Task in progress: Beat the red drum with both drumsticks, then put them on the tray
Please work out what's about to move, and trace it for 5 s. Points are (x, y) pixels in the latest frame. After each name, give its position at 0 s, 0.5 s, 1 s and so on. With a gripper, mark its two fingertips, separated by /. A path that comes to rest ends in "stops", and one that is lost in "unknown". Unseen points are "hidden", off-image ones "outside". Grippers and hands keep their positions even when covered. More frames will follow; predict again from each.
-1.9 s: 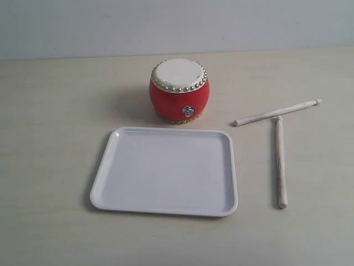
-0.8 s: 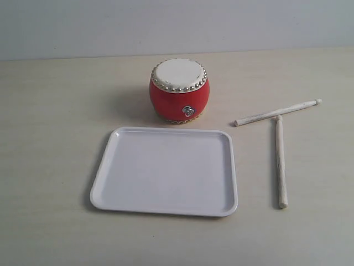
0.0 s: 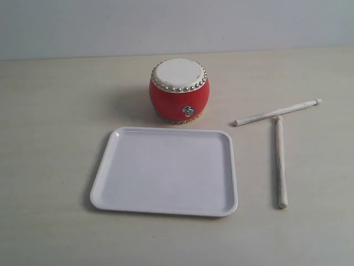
robot's right gripper: outside outside outside outside (339, 111)/(339, 111) (320, 125)/(320, 126) (289, 146)/(289, 146) (274, 133)/(279, 134) (256, 106)/(260, 109) (250, 109)/(255, 113) (252, 107)/(269, 126)

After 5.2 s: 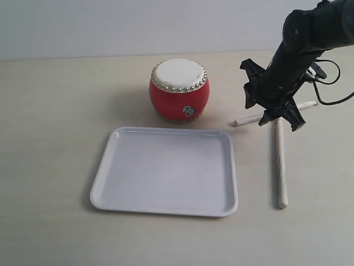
wooden drumstick: (278, 112) (278, 112) (277, 111) (277, 99) (272, 49) (235, 25) (189, 61) (167, 91) (85, 115) (85, 109) (87, 101)
robot's right gripper: (250, 109)/(263, 126) (248, 112)/(259, 130) (253, 116)/(260, 126) (253, 110)/(257, 116) (256, 61)/(262, 66) (235, 40)/(244, 41) (193, 71)/(197, 70) (185, 130)/(189, 129) (108, 165)/(114, 163) (105, 158)/(111, 157) (100, 163)/(105, 162)

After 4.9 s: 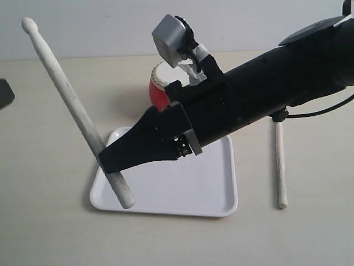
wooden drumstick: (78, 113) (123, 52) (169, 81) (169, 81) (153, 88) (125, 99) (119, 99) (119, 96) (120, 95) (118, 103) (114, 109)
robot's left gripper: (15, 95)/(15, 95) outside (68, 66)/(68, 66) (104, 87)/(105, 81) (125, 119)/(129, 100) (129, 122)/(134, 103) (130, 120)/(133, 101) (131, 117)/(133, 101) (131, 120)/(133, 104) (127, 122)/(132, 107) (130, 129)/(133, 115)
robot's right gripper: (100, 165)/(106, 163) (131, 98)/(136, 99) (175, 119)/(182, 120) (173, 115)/(180, 118) (155, 116)/(162, 122) (124, 131)/(133, 136) (108, 131)/(117, 135) (107, 131)/(116, 136) (107, 135)/(117, 140) (105, 148)/(114, 152) (107, 144)/(116, 148)

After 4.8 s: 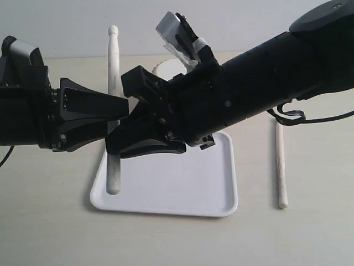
wooden drumstick: (113, 110) (114, 109) (114, 112) (76, 120) (44, 124) (33, 125) (22, 126) (17, 129) (28, 121) (94, 93) (116, 121)
wooden drumstick: (281, 162) (281, 162) (281, 162) (281, 162) (281, 162) (281, 162) (281, 162) (285, 163) (281, 137) (252, 100) (211, 99)
robot's left gripper: (129, 124)/(133, 108) (131, 128)/(132, 121) (130, 129)/(132, 122) (94, 140)/(100, 136) (28, 144)/(38, 143) (18, 143)/(28, 143) (18, 150)/(28, 150) (18, 152)/(28, 151) (16, 156)/(26, 156) (87, 108)/(96, 111) (109, 136)/(117, 138)
robot's right gripper: (105, 148)/(115, 152) (106, 144)/(116, 148) (91, 131)/(127, 147) (215, 62)/(249, 74) (275, 139)/(314, 144) (265, 172)/(296, 183) (262, 178)/(292, 186) (277, 181)/(287, 183) (284, 167)/(294, 166) (260, 116)/(269, 114) (214, 117)/(223, 117)

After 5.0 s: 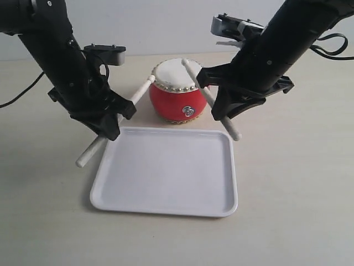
wooden drumstick: (116, 121) (126, 126) (135, 130) (139, 132) (141, 118) (141, 96) (145, 90) (145, 81) (146, 96) (145, 109) (90, 83)
wooden drumstick: (211, 99) (218, 80) (223, 63) (222, 59) (217, 82) (209, 118) (209, 108) (206, 109) (207, 98) (217, 55) (209, 71)
robot's left gripper: (109, 136)/(117, 138) (127, 92)/(136, 94) (125, 151)/(133, 153) (129, 130)/(137, 132) (136, 142)/(144, 144) (135, 116)/(143, 118) (146, 143)/(153, 144) (139, 98)/(148, 99) (144, 128)/(152, 130) (150, 152)/(158, 153) (80, 121)/(90, 123)
robot's right gripper: (214, 117)/(223, 117) (217, 131)/(225, 131) (222, 95)/(231, 95) (216, 116)/(224, 116) (216, 108)/(224, 108) (204, 155)/(212, 156) (214, 97)/(223, 98) (200, 165)/(208, 166) (195, 114)/(204, 115) (208, 83)/(217, 84) (209, 102)/(217, 100)

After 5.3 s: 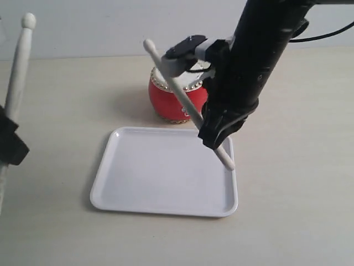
wooden drumstick: (10, 119) hidden hidden hidden hidden hidden hidden hidden hidden (10, 132) (13, 109)
wooden drumstick: (189, 105) (157, 130) (155, 121) (165, 129) (167, 137) (169, 141) (170, 145) (170, 149) (170, 153) stops
robot's left gripper: (16, 156)/(27, 159) outside outside outside outside outside outside outside outside (42, 156)/(48, 151) (49, 133)/(53, 125)
robot's right gripper: (207, 147)/(212, 140) (190, 157)/(191, 148) (188, 142)/(189, 133) (196, 145)/(196, 137) (191, 151)/(192, 142) (190, 157)/(190, 149) (198, 156)/(199, 148) (188, 149)/(197, 127) (112, 164)/(135, 150) (39, 163)/(69, 155) (18, 182)/(51, 166)

